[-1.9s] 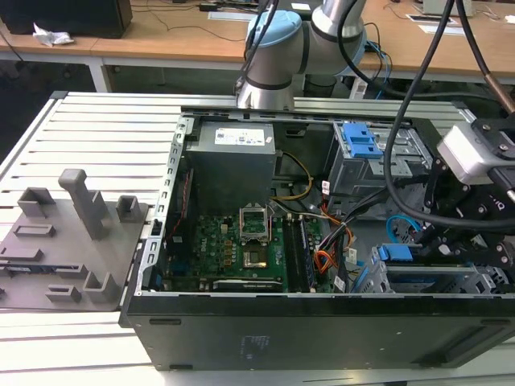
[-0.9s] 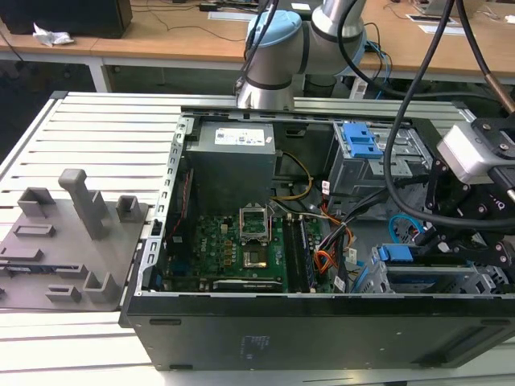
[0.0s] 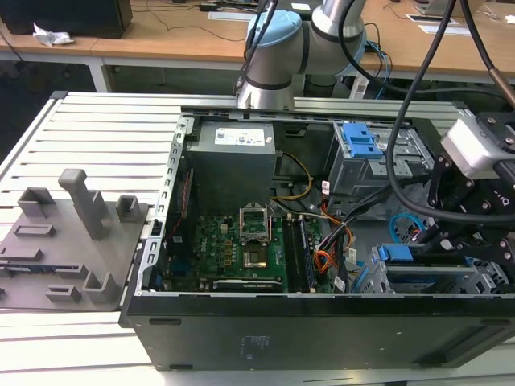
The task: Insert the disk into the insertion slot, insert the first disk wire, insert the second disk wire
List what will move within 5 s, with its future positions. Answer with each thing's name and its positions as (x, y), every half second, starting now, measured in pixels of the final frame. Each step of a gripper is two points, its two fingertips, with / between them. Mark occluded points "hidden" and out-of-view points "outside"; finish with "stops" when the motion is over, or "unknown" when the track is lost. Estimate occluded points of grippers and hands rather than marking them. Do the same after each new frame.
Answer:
gripper: (429, 240)/(432, 244) (430, 239)/(432, 244) (430, 242)/(433, 246) (430, 242)/(432, 247) (431, 240)/(433, 245) (429, 242)/(431, 246) (428, 242)/(430, 247) (428, 242)/(430, 248) (431, 234)/(436, 245) (441, 226)/(443, 231) (452, 225)/(453, 226)

